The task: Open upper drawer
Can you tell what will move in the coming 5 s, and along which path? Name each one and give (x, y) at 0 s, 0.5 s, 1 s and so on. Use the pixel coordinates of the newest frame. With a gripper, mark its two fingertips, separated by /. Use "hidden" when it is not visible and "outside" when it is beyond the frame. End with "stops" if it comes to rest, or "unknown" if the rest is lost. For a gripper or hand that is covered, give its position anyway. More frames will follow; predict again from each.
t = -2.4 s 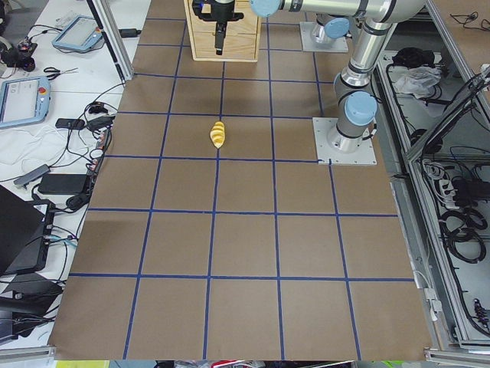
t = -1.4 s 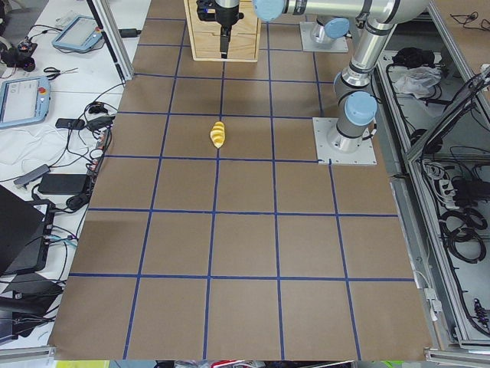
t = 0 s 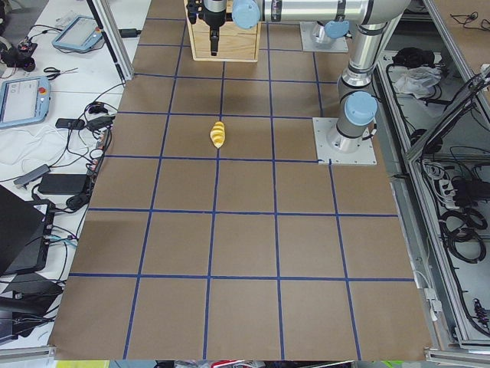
wooden drawer with black handle: (223, 4) (223, 4) (223, 4) (223, 4) (223, 4) (223, 4) (223, 4) (223, 7) (223, 11) (223, 15) (223, 20)
robot's left gripper: (214, 55)/(214, 37) (216, 36)/(215, 17) (221, 33)/(221, 14) (223, 33)/(223, 14) (222, 34)/(223, 15) (222, 36)/(222, 17) (220, 38)/(221, 20) (218, 42)/(220, 24) (216, 49)/(218, 31) (216, 53)/(217, 34) (215, 56)/(217, 38)

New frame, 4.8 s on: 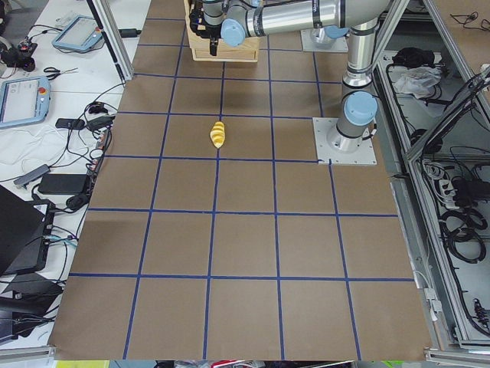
wooden drawer with black handle: (223, 18) (222, 22) (222, 26) (222, 29) (222, 32) stops
robot's left gripper: (215, 55)/(217, 36) (216, 58)/(218, 40) (217, 63)/(219, 44) (218, 67)/(219, 48) (218, 70)/(219, 52) (220, 68)/(221, 50) (223, 66)/(225, 48) (230, 58)/(232, 41) stops

